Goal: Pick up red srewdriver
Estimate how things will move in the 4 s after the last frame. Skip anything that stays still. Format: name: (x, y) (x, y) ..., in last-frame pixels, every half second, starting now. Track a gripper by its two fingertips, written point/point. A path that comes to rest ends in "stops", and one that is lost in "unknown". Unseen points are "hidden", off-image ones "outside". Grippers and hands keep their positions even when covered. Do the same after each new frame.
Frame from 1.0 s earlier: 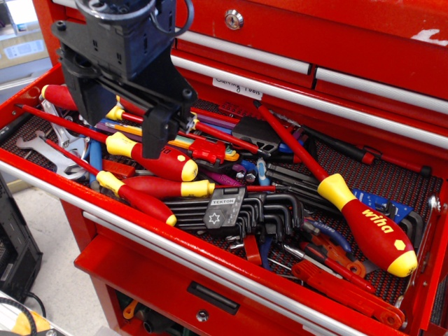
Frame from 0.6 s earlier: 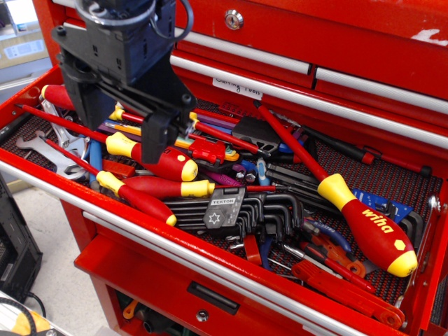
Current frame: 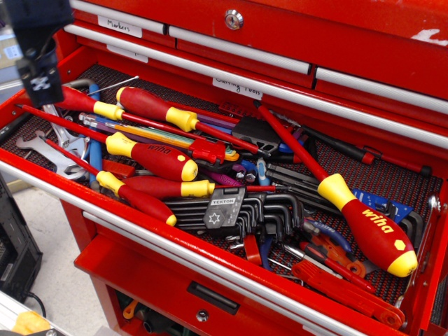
red and yellow screwdriver: (104, 109) (104, 109) (104, 109) (104, 109) (104, 109) (105, 109) (109, 107) (102, 109) (87, 104)
thick red and yellow screwdriver: (176, 117) (176, 117) (176, 117) (176, 117) (176, 117) (177, 117) (178, 118) (188, 111) (193, 118)
large red Wiha screwdriver: (351, 208) (351, 208) (351, 208) (351, 208) (351, 208) (351, 208) (351, 208) (354, 214) (355, 216)
black robot gripper: (50, 88)/(48, 105) (73, 68)/(69, 84) (97, 76)/(92, 92) (107, 95)/(100, 116) (109, 98)/(101, 120) (113, 100)/(108, 118) (120, 102)/(114, 121) (116, 109)/(111, 125) (106, 111)/(102, 125)

